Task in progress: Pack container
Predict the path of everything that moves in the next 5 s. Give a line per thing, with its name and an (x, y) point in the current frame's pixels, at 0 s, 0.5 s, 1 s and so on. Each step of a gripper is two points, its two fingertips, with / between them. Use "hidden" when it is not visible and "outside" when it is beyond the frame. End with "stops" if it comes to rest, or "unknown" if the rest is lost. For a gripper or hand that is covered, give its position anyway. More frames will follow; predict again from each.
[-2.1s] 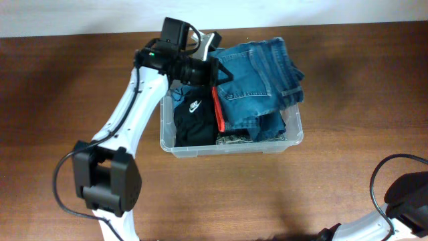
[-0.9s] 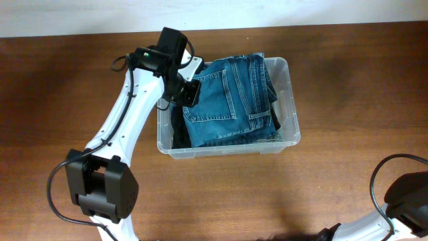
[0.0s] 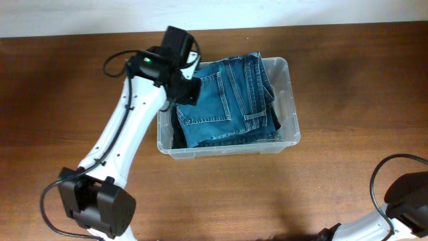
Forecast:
robot's left gripper: (191, 95)/(191, 95) (205, 127)/(205, 127) (212, 101)/(212, 101) (194, 90)/(194, 90) (195, 96)/(195, 96) (227, 41)/(227, 41) (241, 80)/(241, 80) (240, 81)/(240, 81) (236, 60)/(236, 60) (239, 67)/(239, 67) (240, 74)/(240, 74)

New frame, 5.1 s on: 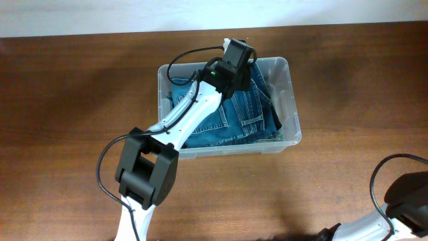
robot's left gripper: (240, 75)/(240, 75) (240, 79)/(240, 79) (238, 70)/(238, 70) (230, 73)/(230, 73) (238, 68)/(238, 68) (250, 69)/(250, 69) (252, 76)/(252, 76) (254, 109)/(254, 109) (223, 80)/(223, 80) (207, 89)/(207, 89) (187, 52)/(187, 52)

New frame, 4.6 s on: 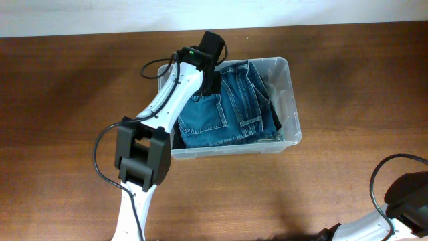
robot's left gripper: (207, 92)/(207, 92) (168, 43)/(168, 43) (91, 106)/(102, 102) (46, 149)/(97, 130) (28, 210)/(76, 193) (64, 208)/(100, 190) (101, 147)/(132, 146) (110, 147)/(149, 152) (103, 154)/(141, 155) (111, 152)/(149, 156) (110, 153)/(148, 155)

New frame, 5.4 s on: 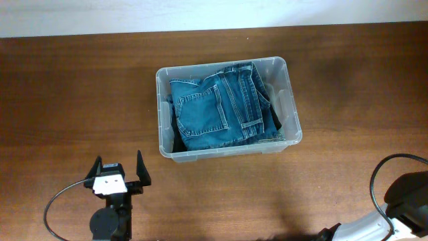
robot's right gripper: outside outside outside (365, 77)/(413, 96) (378, 155)/(427, 164) (332, 141)/(367, 149) (315, 137)/(347, 140) (309, 138)/(339, 141) (303, 143)/(335, 144) (302, 145)/(336, 145) (300, 146)/(335, 144)

